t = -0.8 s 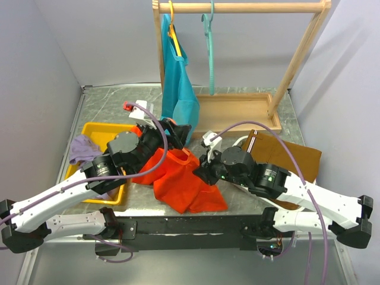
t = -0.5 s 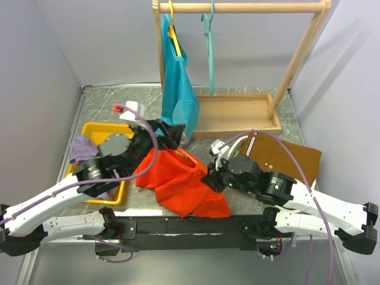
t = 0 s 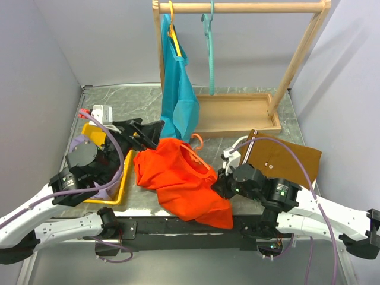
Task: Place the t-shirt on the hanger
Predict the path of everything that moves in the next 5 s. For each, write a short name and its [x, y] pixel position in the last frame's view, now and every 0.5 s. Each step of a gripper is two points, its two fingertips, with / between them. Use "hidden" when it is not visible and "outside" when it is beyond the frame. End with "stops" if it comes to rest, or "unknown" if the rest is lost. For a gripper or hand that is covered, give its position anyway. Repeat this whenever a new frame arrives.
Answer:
orange t-shirt: [182, 181] [194, 173] [209, 157] [225, 137] [247, 117] [263, 98] [256, 93] [249, 92] [243, 90] [239, 91] [239, 92]
orange plastic hanger: [191, 156] [211, 143] [234, 119] [257, 89] [284, 60] [296, 38] [279, 32] [262, 31] [250, 30] [244, 31] [246, 33]
robot's left gripper: [142, 118]/[163, 120] [135, 122]/[156, 124] [135, 121]/[156, 124] [131, 122]/[152, 126] [125, 119]/[146, 124] [124, 119]/[145, 123] [125, 119]/[146, 124] [126, 119]/[148, 123] [127, 118]/[150, 123] [130, 119]/[152, 123] [134, 121]/[156, 125]
robot's right gripper: [212, 186]/[213, 185] [223, 172]/[225, 172] [241, 139]/[243, 139] [263, 112]/[265, 113] [285, 88]/[288, 89] [290, 73]/[293, 74] [278, 64]/[280, 65] [266, 64]/[269, 64] [256, 59]/[258, 59] [251, 58]/[254, 58] [245, 60]/[257, 60]

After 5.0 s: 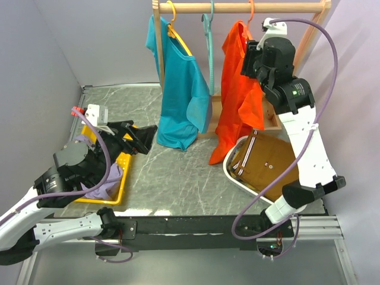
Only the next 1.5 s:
robot's left gripper: [134, 121]/[157, 125] [139, 124]/[161, 128] [155, 138]/[175, 143] [163, 149]/[183, 152]
robot's right gripper: [245, 60]/[258, 61] [255, 86]/[275, 90] [238, 149]/[253, 154] [215, 158]/[230, 160]

